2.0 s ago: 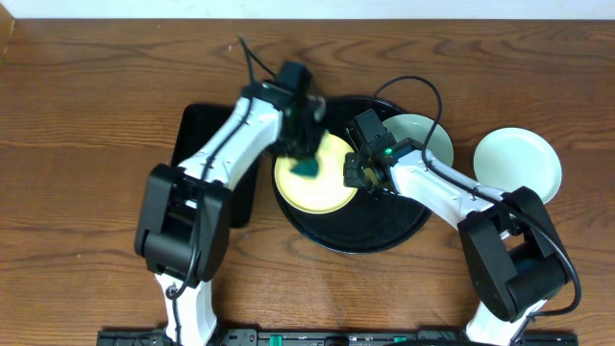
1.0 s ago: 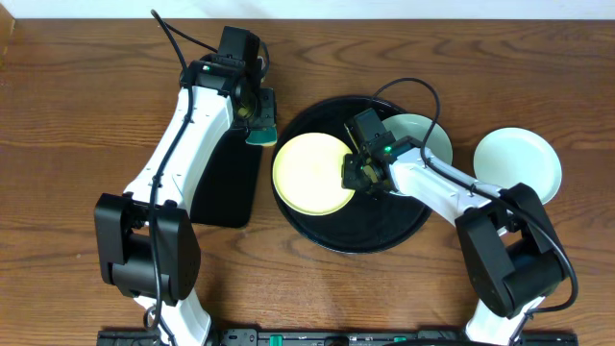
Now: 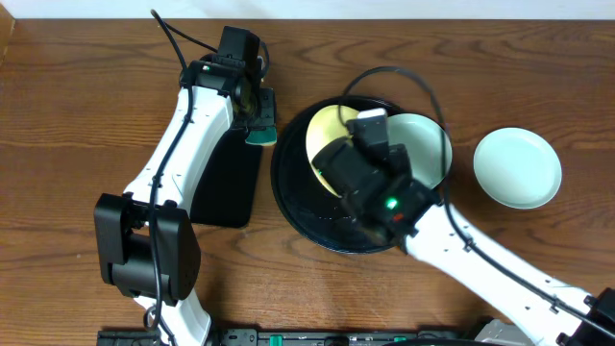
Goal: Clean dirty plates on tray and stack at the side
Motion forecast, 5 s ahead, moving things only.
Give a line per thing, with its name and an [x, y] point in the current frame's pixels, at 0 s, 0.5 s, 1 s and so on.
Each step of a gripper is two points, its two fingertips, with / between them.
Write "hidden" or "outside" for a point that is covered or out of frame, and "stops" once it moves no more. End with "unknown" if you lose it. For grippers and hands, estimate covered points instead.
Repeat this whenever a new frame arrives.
yellow plate: [346, 151] [354, 137] [356, 136] [361, 154] [392, 150] [476, 164] [514, 178] [519, 177] [518, 172] stops
robot's right gripper: [383, 147]/[383, 147] [385, 142]/[385, 142] [388, 141]/[388, 141] [383, 160]/[383, 160] [425, 150]/[425, 150] [527, 182]/[527, 182] [559, 207]/[559, 207] [560, 193]/[565, 199] [495, 181]/[507, 190] [450, 137]/[465, 140] [441, 144]/[453, 144]

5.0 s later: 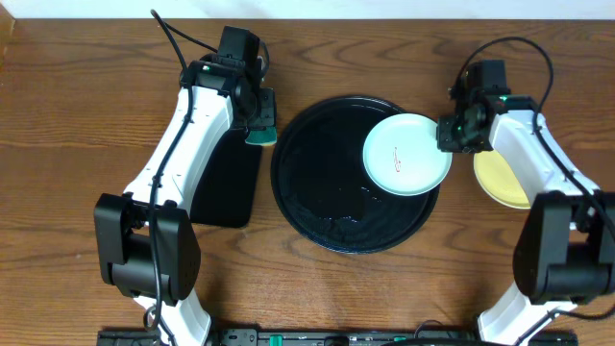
green and yellow sponge: [261, 131] [261, 131] [261, 131] [261, 131] [261, 131] [263, 136] [281, 147] [304, 159] [328, 172] [334, 155] [323, 160]
pale green plate: [407, 154] [401, 154] [377, 160] [351, 166] [344, 168] stops
robot's left gripper: [257, 118]/[260, 118] [257, 118]/[260, 118] [257, 118]/[260, 118] [257, 118]/[260, 118] [257, 118]/[260, 118] [257, 122]/[260, 122] [287, 137]/[290, 137] [319, 145]/[322, 146] [328, 163]/[330, 164] [340, 144]/[342, 145] [314, 157]/[316, 158]
robot's right gripper: [442, 142]/[454, 143] [441, 150]/[441, 150] [418, 139]/[418, 139] [385, 167]/[385, 167] [380, 166]/[393, 168] [384, 165]/[384, 165] stops

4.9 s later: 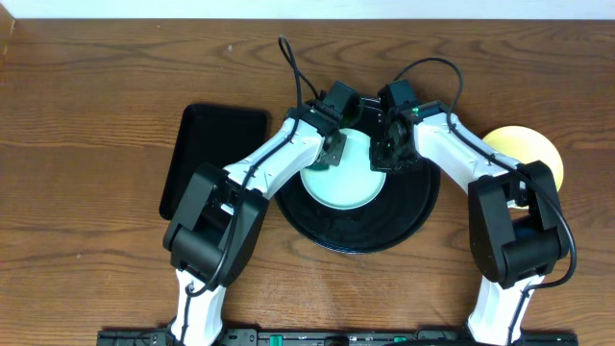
green and yellow sponge: [322, 157] [332, 185] [334, 154] [317, 177] [348, 180] [334, 158] [331, 159] [341, 147] [312, 151] [285, 133] [280, 129]
pale green plate: [343, 169] [342, 174] [342, 173] [340, 176] [340, 176] [340, 176] [340, 176] [340, 176] [335, 177] [331, 180] [365, 162]
robot's left gripper: [315, 150]/[317, 151] [337, 175]/[339, 176] [325, 141]/[327, 143] [316, 170]/[319, 170] [350, 171]/[352, 172] [321, 141]/[324, 142] [333, 149]/[335, 150] [339, 133]/[341, 134] [303, 138]/[306, 139] [275, 114]/[278, 114] [278, 114]/[280, 114]
robot's right gripper: [383, 167]/[383, 167] [382, 170]/[382, 170] [382, 171]/[382, 171] [380, 172]/[380, 172] [380, 172]/[380, 172] [380, 173]/[380, 173] [380, 173]/[380, 173] [380, 173]/[380, 173] [376, 175]/[376, 175] [370, 182]/[370, 182] [407, 155]/[407, 155]

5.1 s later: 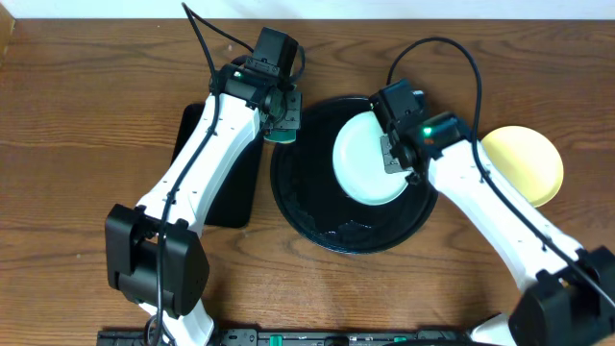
green and yellow sponge: [281, 129] [281, 129] [281, 129] [281, 129] [281, 129] [281, 129] [281, 129] [281, 129] [281, 129] [275, 128] [249, 123]
pale green plate: [374, 158] [387, 144] [400, 131] [400, 130] [384, 153] [412, 172] [475, 177] [526, 180] [530, 172] [524, 169] [521, 167]
robot's left gripper: [278, 114]/[280, 114] [278, 114]/[280, 114] [278, 114]/[280, 114] [278, 114]/[280, 114] [278, 114]/[280, 114] [278, 114]/[280, 114] [278, 114]/[280, 114] [278, 114]/[280, 114] [278, 114]/[280, 114] [275, 114]/[278, 114] [227, 101]/[230, 101]
robot's right gripper: [414, 150]/[414, 150] [426, 142]/[426, 142] [428, 128]/[428, 128] [431, 126]/[431, 126] [423, 150]/[423, 150] [426, 156]/[426, 156] [515, 176]/[515, 176] [571, 206]/[571, 206] [558, 201]/[563, 207] [533, 181]/[553, 200] [529, 191]/[553, 211]

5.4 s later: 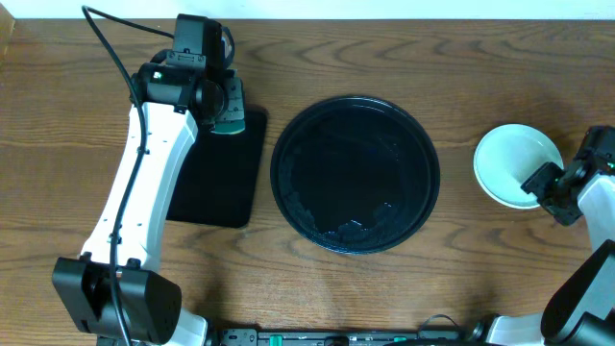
green and yellow sponge: [229, 119] [222, 135] [214, 150] [214, 159] stops
robot's left gripper: [221, 105]/[224, 104] [182, 120]/[185, 120] [207, 145]/[210, 145] [202, 151]/[221, 151] [193, 143]/[228, 143] [187, 124]/[225, 124] stops
robot's right gripper: [530, 187]/[552, 207] [466, 167]/[496, 181] [447, 166]/[485, 180] [446, 170]/[485, 184] [462, 145]/[509, 158] [491, 140]/[549, 153] [488, 175]/[547, 187] [469, 154]/[531, 145] [437, 198]/[491, 188] stops

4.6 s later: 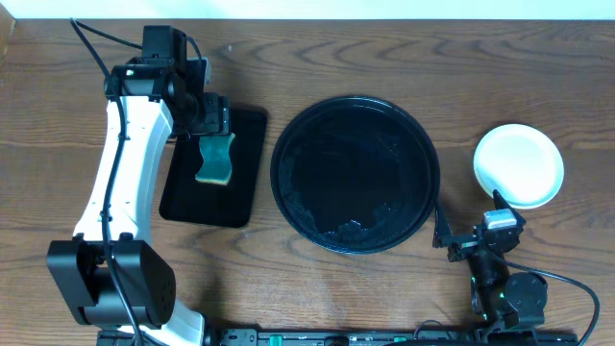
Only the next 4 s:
robot's left gripper: [189, 124]/[226, 124] [189, 124]/[226, 124] [182, 98]/[222, 99] [171, 151]/[215, 156] [179, 190]/[222, 195] [178, 196]/[219, 199] stops

